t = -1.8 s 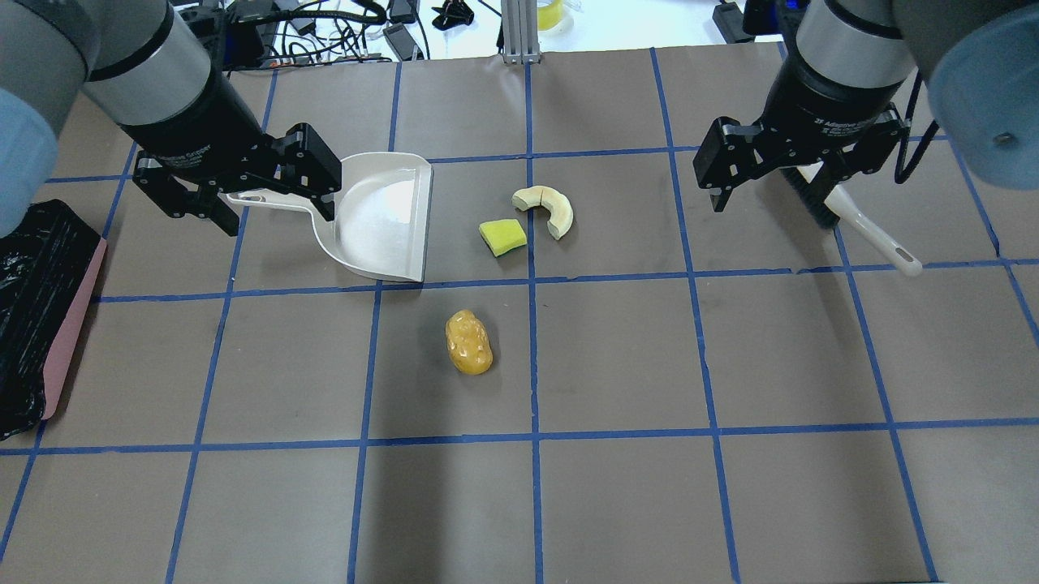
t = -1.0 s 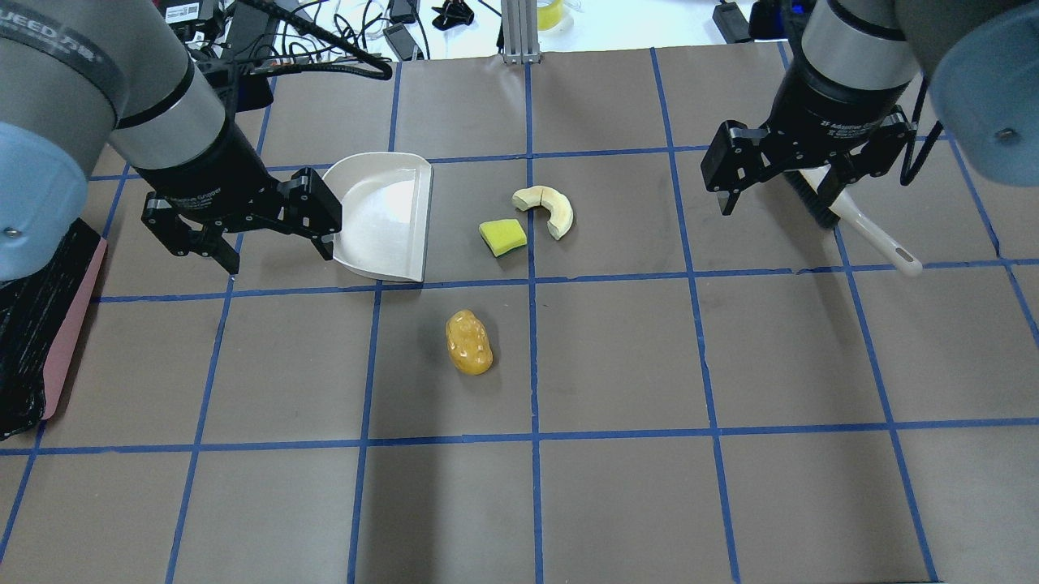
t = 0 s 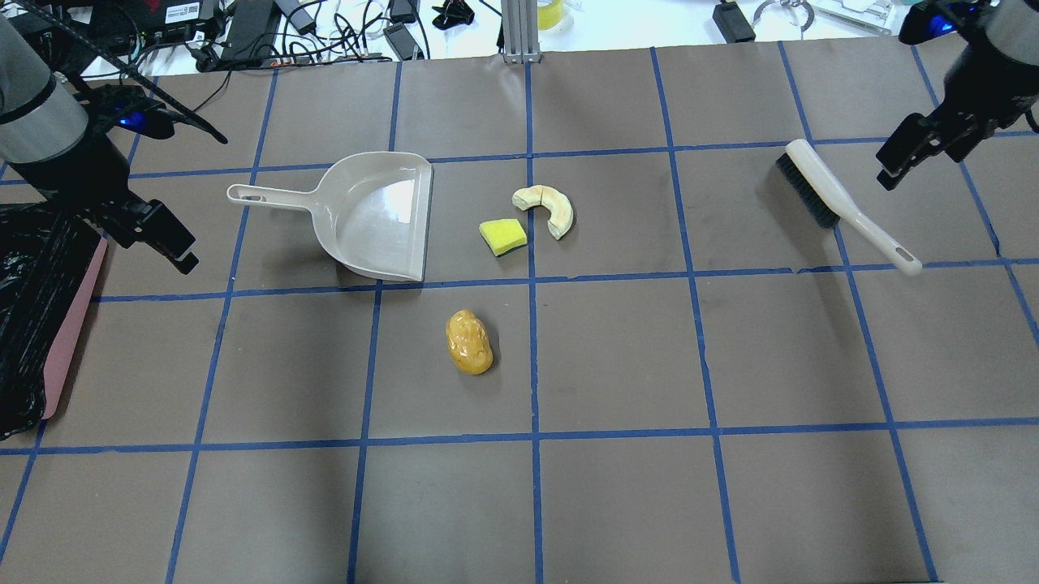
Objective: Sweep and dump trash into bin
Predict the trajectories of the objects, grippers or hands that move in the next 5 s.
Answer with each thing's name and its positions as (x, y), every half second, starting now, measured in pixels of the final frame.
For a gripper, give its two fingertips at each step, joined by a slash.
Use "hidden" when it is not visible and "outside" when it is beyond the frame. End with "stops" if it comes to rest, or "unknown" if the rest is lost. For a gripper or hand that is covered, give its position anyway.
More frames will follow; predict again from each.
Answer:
white hand brush with black bristles: (839, 201) (839, 201) (839, 201) (839, 201) (839, 203) (838, 205) (839, 204) (823, 196) (765, 192) (701, 213) (638, 234)
robot's left gripper: (139, 246)/(193, 269) (189, 225)/(221, 258) (225, 188)/(236, 233) (258, 172)/(251, 221) (259, 180)/(251, 225) (251, 186)/(243, 229) (263, 186)/(259, 226) (273, 190)/(270, 226) (275, 203)/(274, 219) stops
robot's right gripper: (885, 184)/(949, 159) (882, 198)/(936, 172) (872, 237)/(922, 212) (861, 262)/(906, 239) (864, 262)/(900, 244) (874, 260)/(890, 252) (888, 260)/(903, 252) (869, 253)/(885, 246) (787, 249)/(804, 245) (692, 275)/(710, 273) (628, 302)/(647, 303)

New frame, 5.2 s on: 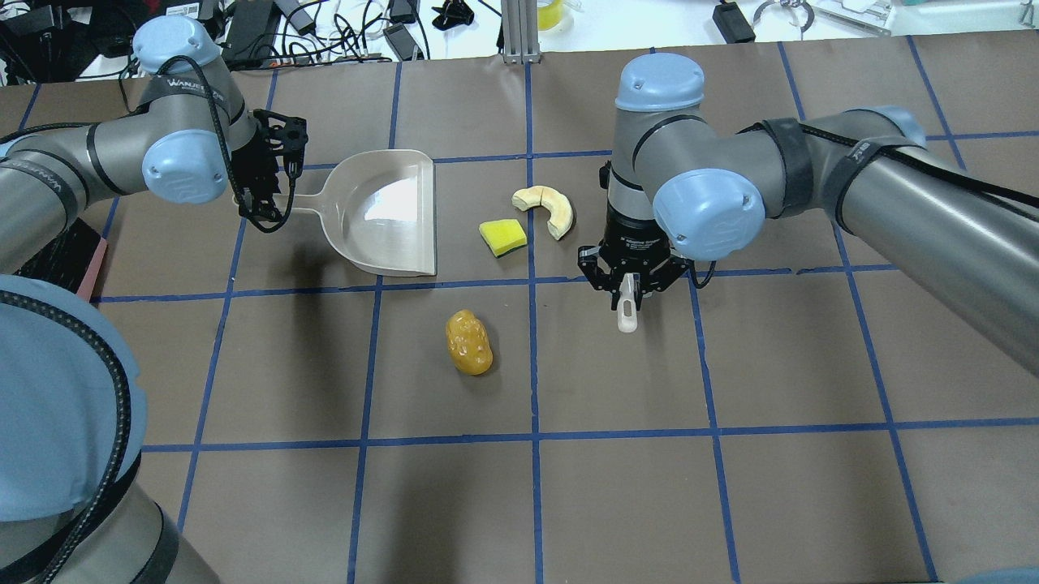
white dustpan: (365, 211) (367, 211) (367, 211) (367, 211) (367, 211) (367, 211) (367, 211) (364, 218) (358, 234) (345, 279) (341, 311)
white hand brush with black bristles: (619, 240) (590, 239) (555, 235) (496, 234) (449, 231) (416, 230) (387, 242) (406, 233) (436, 215) (487, 235) (508, 290)
yellow sponge piece: (503, 237) (503, 237) (503, 237) hidden hidden (364, 234) hidden hidden (353, 256) (339, 302) (336, 335)
pale curved bread piece: (547, 209) (546, 209) (539, 204) hidden hidden (419, 170) (410, 175) hidden (409, 201) (405, 242) (402, 270)
robot's left gripper: (281, 208)/(279, 224) (282, 209)/(280, 225) (281, 208)/(280, 224) (280, 208)/(279, 224) (281, 208)/(279, 225) (281, 208)/(279, 224) (281, 208)/(279, 224) (280, 206)/(278, 223) (271, 222)/(268, 239) (253, 270)/(248, 287) (250, 306)/(246, 325)
robot's right gripper: (617, 306)/(636, 307) (590, 305)/(608, 305) (553, 300)/(570, 302) (495, 301)/(512, 304) (429, 292)/(445, 296) (392, 291)/(408, 296) (360, 304)/(376, 309) (362, 313)/(379, 318) (429, 286)/(447, 289) (484, 312)/(504, 315) (508, 377)/(529, 380)

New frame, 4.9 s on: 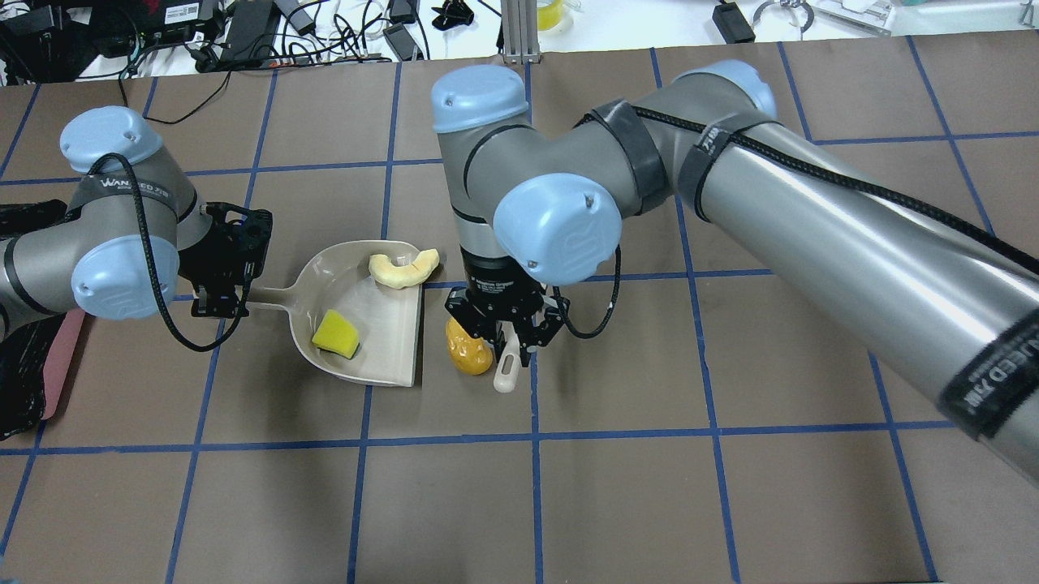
white dustpan: (341, 310) (340, 314) (339, 318) (338, 323) (338, 323) (338, 323) (336, 322) (334, 321) (310, 308) (252, 273) (149, 264)
white hand brush with black bristles: (510, 284) (502, 310) (494, 336) (486, 362) (448, 349) (409, 333) (397, 320) (421, 311) (481, 250) (593, 175) (698, 135)
yellow sponge piece: (336, 334) (336, 338) (336, 343) (336, 347) hidden hidden hidden (331, 331) (307, 319) (250, 287) (143, 283)
pale curved bread piece: (403, 269) (402, 274) (401, 279) (399, 284) hidden hidden hidden hidden (360, 258) (316, 226) (216, 214)
orange-yellow potato: (469, 342) hidden hidden hidden hidden hidden hidden (344, 297) (322, 285) (264, 250) (156, 242)
robot's left gripper: (250, 300)/(245, 318) (251, 313)/(247, 332) (245, 312)/(241, 331) (246, 312)/(242, 332) (247, 312)/(243, 331) (247, 311)/(243, 330) (246, 309)/(241, 328) (242, 308)/(238, 328) (225, 302)/(219, 321) (160, 273)/(156, 292) (59, 260)/(53, 281)
robot's right gripper: (504, 360)/(525, 363) (500, 410)/(519, 414) (474, 427)/(493, 432) (464, 430)/(482, 434) (417, 403)/(434, 409) (361, 380)/(377, 387) (360, 381)/(377, 388) (389, 377)/(406, 384) (468, 327)/(488, 331) (583, 245)/(603, 247) (711, 197)/(731, 197)

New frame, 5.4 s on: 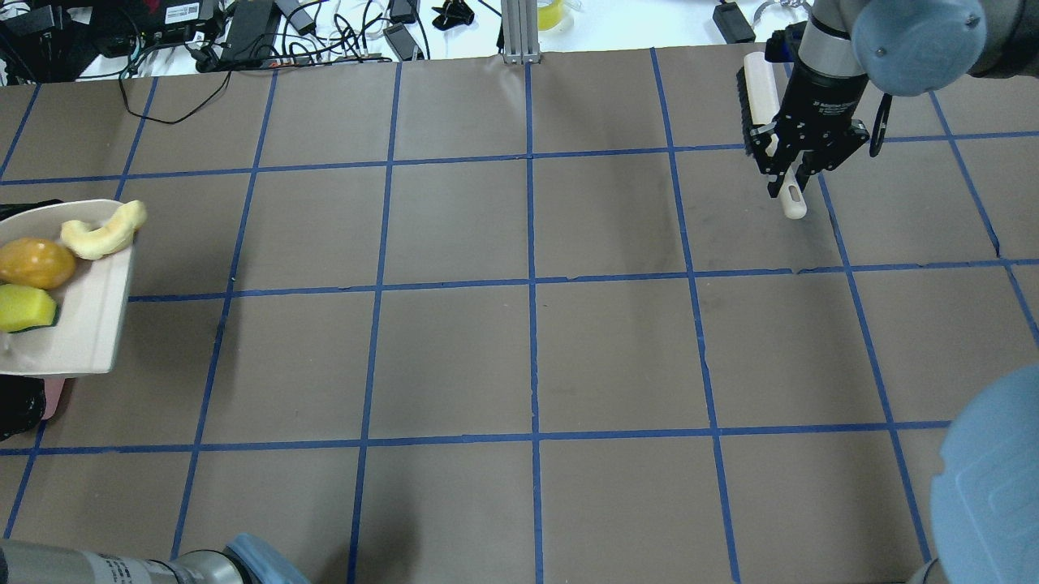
white dustpan: (36, 286) (1, 292) hidden hidden hidden hidden hidden hidden hidden hidden hidden
white hand brush with black bristles: (768, 127) (803, 155) (824, 180) (831, 189) (834, 195) (832, 202) (830, 210) stops
pale curved bread piece: (104, 232) (10, 227) hidden hidden hidden hidden (2, 307) stops
robot's right gripper: (774, 194)/(794, 193) (814, 217)/(833, 217) (834, 239)/(854, 238) (848, 248)/(867, 248) (846, 253)/(865, 252) (841, 259)/(860, 258) (827, 259)/(866, 258) (834, 232)/(896, 230) (870, 194)/(952, 193) (820, 153)/(911, 156) (771, 156)/(862, 158)

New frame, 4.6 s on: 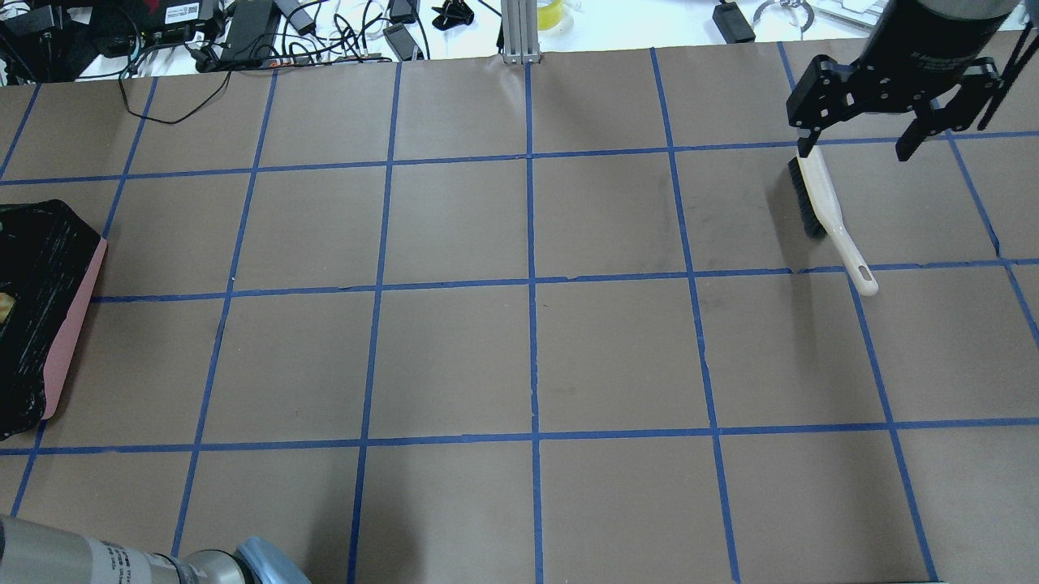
white dustpan: hidden (101, 193) (210, 174) (299, 189) (354, 215) stops
robot's left gripper: outside outside (117, 163)/(112, 184) (239, 183)/(237, 200) (269, 198)/(264, 214) (274, 196)/(269, 213) (273, 190)/(265, 219) (266, 168)/(265, 212) (268, 182)/(289, 226) (248, 203)/(293, 236) (246, 228)/(307, 247)
robot's right gripper: (804, 152)/(895, 156) (760, 158)/(851, 159) (741, 167)/(831, 166) stops

